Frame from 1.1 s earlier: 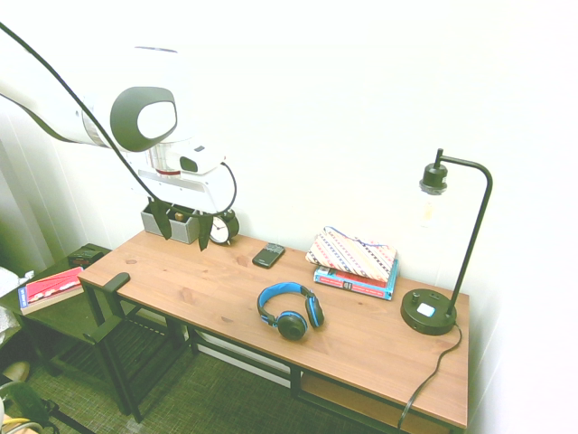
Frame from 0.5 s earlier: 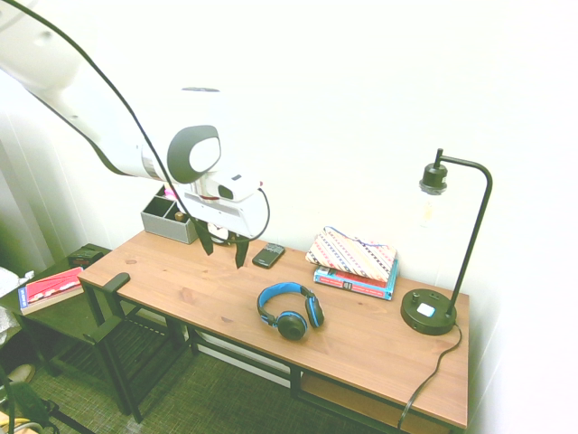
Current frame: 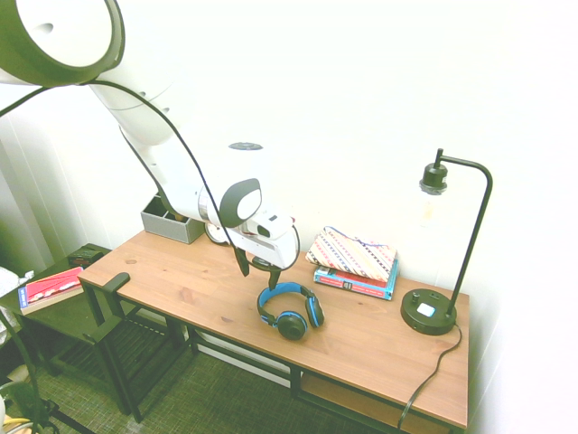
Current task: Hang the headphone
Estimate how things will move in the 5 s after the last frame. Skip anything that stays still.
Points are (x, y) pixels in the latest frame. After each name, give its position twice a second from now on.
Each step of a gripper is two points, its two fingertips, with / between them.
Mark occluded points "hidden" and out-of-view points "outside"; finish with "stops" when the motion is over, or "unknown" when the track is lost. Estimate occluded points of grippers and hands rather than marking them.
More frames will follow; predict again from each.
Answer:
blue and black headphones: (292, 310) (292, 310) (290, 310) (290, 308) (292, 292) (254, 246) (121, 244) (64, 278) (67, 319) (88, 334) (97, 340)
gripper: (272, 287)/(248, 274) (282, 294)/(258, 280) (279, 297)/(257, 284) (274, 296)/(261, 289) (269, 282)/(267, 281) (228, 232)/(227, 232) (84, 238)/(83, 238) (28, 273)/(27, 273) (41, 314)/(40, 313) (59, 326)/(58, 326) (72, 332)/(72, 332)

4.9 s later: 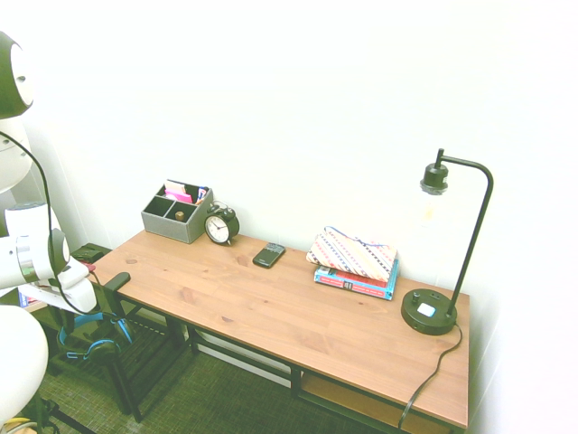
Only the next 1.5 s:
blue and black headphones: (96, 339) (104, 348) (105, 354) (113, 354)
gripper: (70, 331)/(69, 331) (77, 334)/(76, 333) (71, 319)/(57, 314) (96, 272)/(70, 267)

